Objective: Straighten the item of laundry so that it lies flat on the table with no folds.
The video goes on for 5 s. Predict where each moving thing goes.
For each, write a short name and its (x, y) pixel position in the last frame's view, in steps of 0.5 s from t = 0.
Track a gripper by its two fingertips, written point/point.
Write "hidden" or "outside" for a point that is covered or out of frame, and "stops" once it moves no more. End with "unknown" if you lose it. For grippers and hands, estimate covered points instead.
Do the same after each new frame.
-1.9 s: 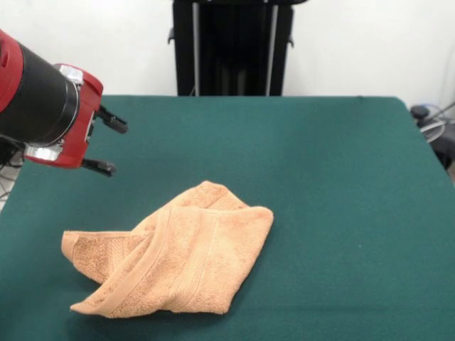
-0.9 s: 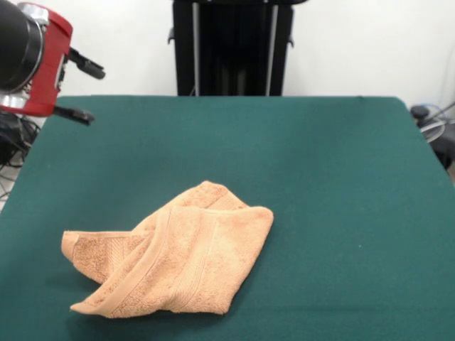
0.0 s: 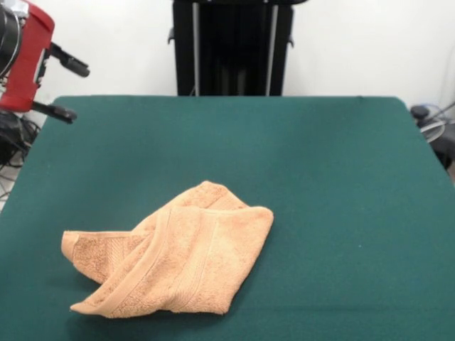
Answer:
gripper: (85, 76)/(76, 109) (64, 117)/(49, 148) (68, 130)/(50, 160) (71, 149)/(52, 180) (72, 176)/(49, 205) (70, 174)/(48, 202) (71, 176)/(49, 204) (88, 173)/(64, 200) (124, 178)/(100, 203) (141, 192)/(118, 214) (168, 186)/(148, 209)

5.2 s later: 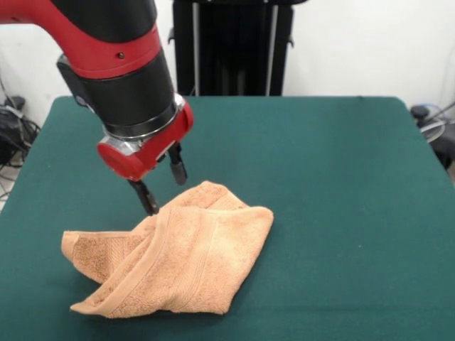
gripper: (184, 184)/(165, 206) (191, 203)/(171, 224) (176, 210)/(155, 229) (167, 204)/(146, 223) (157, 205)/(135, 222) (161, 206)/(141, 223) (171, 200)/(153, 216) (181, 197)/(163, 214) (177, 204)/(160, 220) (176, 210)/(159, 224) (185, 206)/(165, 220)

